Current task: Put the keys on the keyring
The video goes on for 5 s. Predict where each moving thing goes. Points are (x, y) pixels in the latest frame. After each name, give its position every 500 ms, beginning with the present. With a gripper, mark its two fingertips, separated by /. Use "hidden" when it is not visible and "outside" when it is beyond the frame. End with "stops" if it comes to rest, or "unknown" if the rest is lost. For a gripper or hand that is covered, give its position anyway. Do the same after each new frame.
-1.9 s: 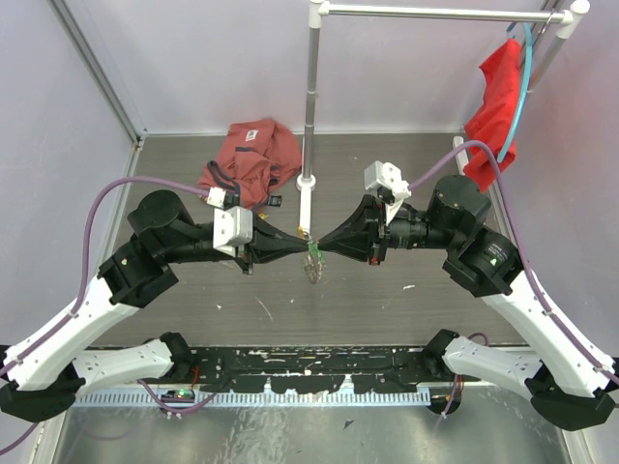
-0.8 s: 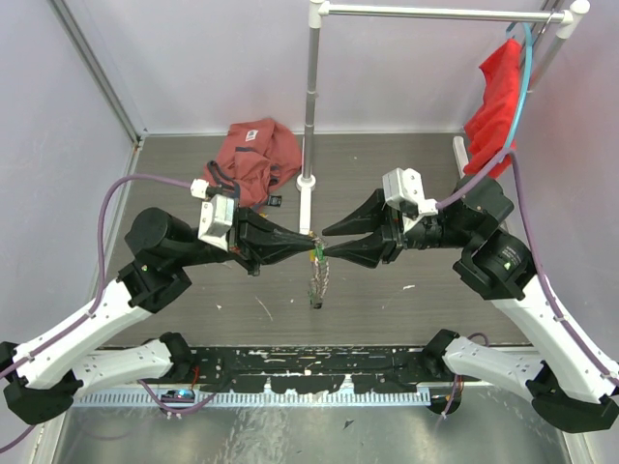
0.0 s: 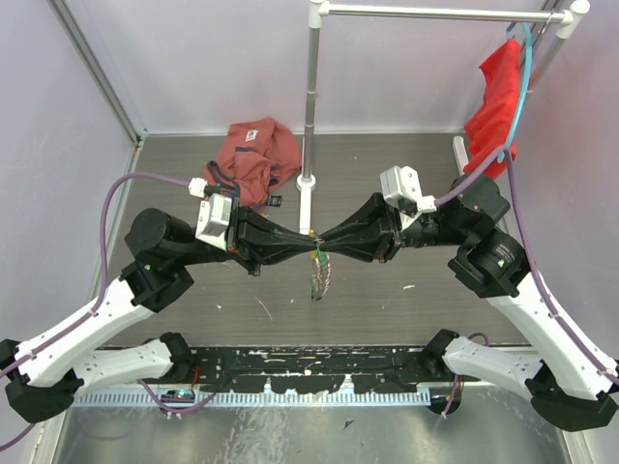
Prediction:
large keyring with tagged keys: (319, 266) (319, 264) (327, 248) (328, 265) (326, 267) (321, 269) (315, 267) (311, 263) (308, 262) stops
robot's left gripper: (316, 242)/(316, 242) (316, 240)/(316, 243) (308, 228)/(311, 250) (319, 231)/(323, 249) (327, 238)/(328, 250) (328, 251)/(328, 251) (320, 249)/(320, 249) (307, 240)/(307, 240) stops
robot's right gripper: (320, 244)/(320, 237) (320, 242)/(320, 242) (332, 233)/(332, 233) (333, 248)/(333, 248) (332, 252)/(332, 252) (331, 255)/(331, 255) (331, 249)/(334, 238) (321, 242)/(326, 230) (317, 237)/(319, 228) (314, 241)/(316, 232) (312, 242)/(312, 238)

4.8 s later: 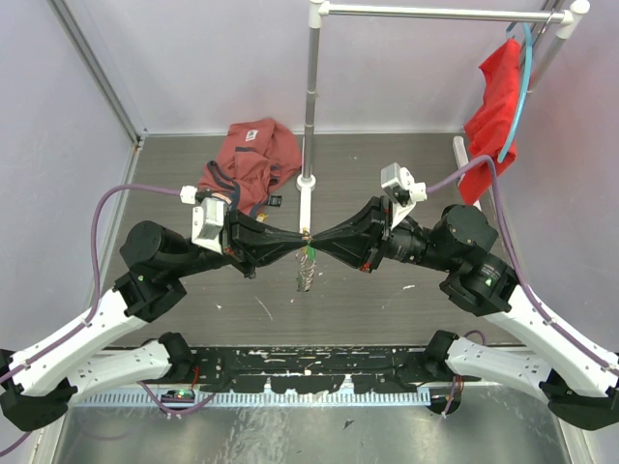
large keyring with tagged keys: (306, 263) (306, 261) (306, 261) (307, 261) (307, 262) (308, 264) (319, 265) (330, 267) (331, 272) stops
robot's left gripper: (306, 238)/(306, 238) (306, 238)/(306, 238) (306, 238)/(306, 238) (307, 239)/(307, 239) (306, 237)/(306, 237) (308, 239)/(308, 239) (308, 234)/(309, 250) (312, 235)/(315, 256) (322, 240)/(325, 258) (329, 246)/(331, 261) (332, 257)/(332, 257)
robot's right gripper: (311, 240)/(312, 238) (313, 242)/(313, 240) (314, 241)/(314, 241) (311, 244)/(312, 241) (316, 244)/(318, 235) (309, 243)/(310, 239) (315, 240)/(315, 240) (327, 248)/(327, 248) (335, 256)/(335, 256) (335, 260)/(335, 260) (336, 262)/(336, 262)

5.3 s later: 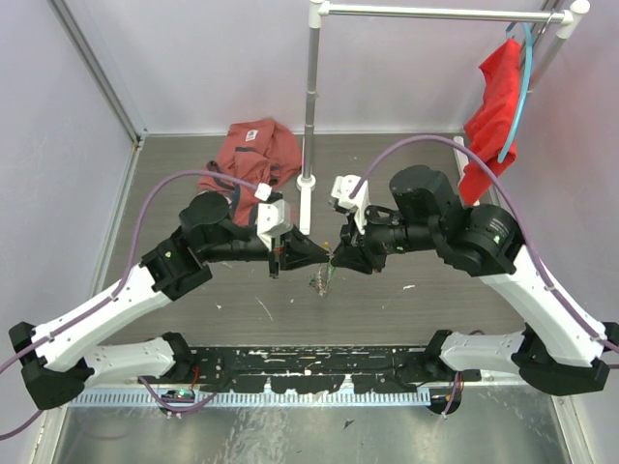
large keyring with tagged keys: (324, 271) (314, 272) (310, 263) (304, 265) (304, 267) (310, 267) (310, 264) (307, 268) (313, 274) (328, 273) (328, 280)
robot's left gripper: (329, 256)/(329, 256) (311, 249)/(311, 249) (307, 243)/(307, 243) (307, 243)/(307, 243) (307, 243)/(307, 243) (307, 243)/(307, 243) (308, 243)/(308, 243) (310, 245)/(310, 245) (310, 246)/(310, 246) (308, 243)/(309, 258) (323, 256)/(323, 269)
robot's right gripper: (333, 262)/(335, 254) (331, 244)/(336, 233) (316, 243)/(318, 237) (316, 244)/(317, 241) (317, 245)/(317, 245) (315, 246)/(315, 245) (322, 248)/(325, 240) (311, 249)/(313, 241) (315, 248)/(315, 248) (330, 257)/(330, 257) (336, 266)/(336, 266)

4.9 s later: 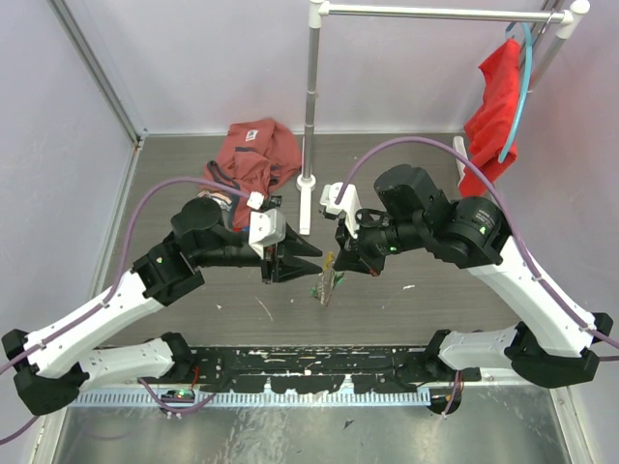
large keyring with tagged keys: (328, 279) (328, 281) (327, 281) (327, 280) (326, 278) (316, 268) (314, 266) (316, 269) stops
robot's left gripper: (322, 255)/(323, 268) (328, 260)/(328, 274) (332, 263)/(332, 273) (334, 270)/(334, 270) (329, 262)/(329, 262) (312, 245)/(312, 245) (311, 240)/(311, 240) (316, 246)/(316, 246) (318, 248)/(318, 248) stops
robot's right gripper: (336, 266)/(336, 266) (336, 267)/(336, 267) (335, 269)/(335, 269) (337, 271)/(337, 271) (338, 263)/(342, 250) (330, 242)/(336, 233) (318, 253)/(320, 246) (321, 255)/(322, 248) (321, 253)/(321, 250) stops

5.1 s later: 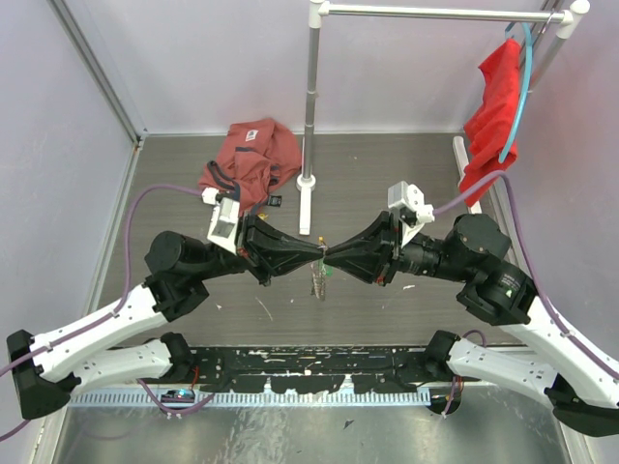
large keyring with tagged keys: (320, 270) (324, 271) (326, 274) (327, 274) (329, 276) (334, 283) (336, 288) (334, 289) (325, 285) (321, 283) (325, 280)
robot's left gripper: (322, 250)/(322, 250) (326, 251)/(326, 251) (326, 253)/(326, 253) (327, 254)/(327, 254) (321, 248)/(321, 261) (333, 252)/(333, 266) (336, 260)/(336, 274) (337, 270)/(337, 270) (324, 268)/(324, 268) (323, 262)/(323, 262) (325, 262)/(325, 262)
robot's right gripper: (324, 256)/(325, 251) (329, 260)/(331, 249) (335, 255)/(337, 244) (329, 254)/(329, 254) (338, 249)/(338, 249) (342, 266)/(342, 266) (342, 269)/(342, 269) (339, 270)/(339, 270) (347, 276)/(350, 261) (333, 283)/(335, 268) (330, 281)/(332, 267)

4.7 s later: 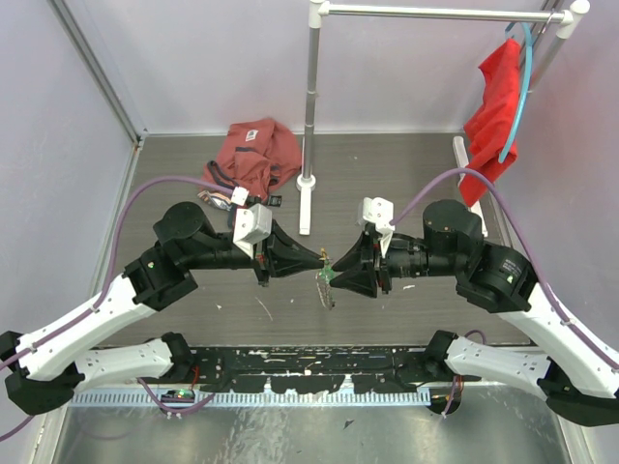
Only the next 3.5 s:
large keyring with tagged keys: (325, 280) (326, 280) (326, 281) (326, 278) (326, 274) (341, 274) (352, 274) (337, 271)
robot's left gripper: (324, 261)/(324, 261) (325, 262)/(325, 262) (326, 261)/(326, 261) (328, 262)/(328, 262) (328, 259)/(328, 259) (345, 253)/(345, 253) (357, 255)/(357, 255) (310, 266)/(316, 272)
robot's right gripper: (331, 282)/(332, 269) (327, 279)/(329, 266) (330, 272)/(330, 271) (334, 270)/(335, 269) (341, 274)/(344, 261) (364, 251)/(393, 222) (375, 236)/(410, 219) (364, 234)/(400, 223)

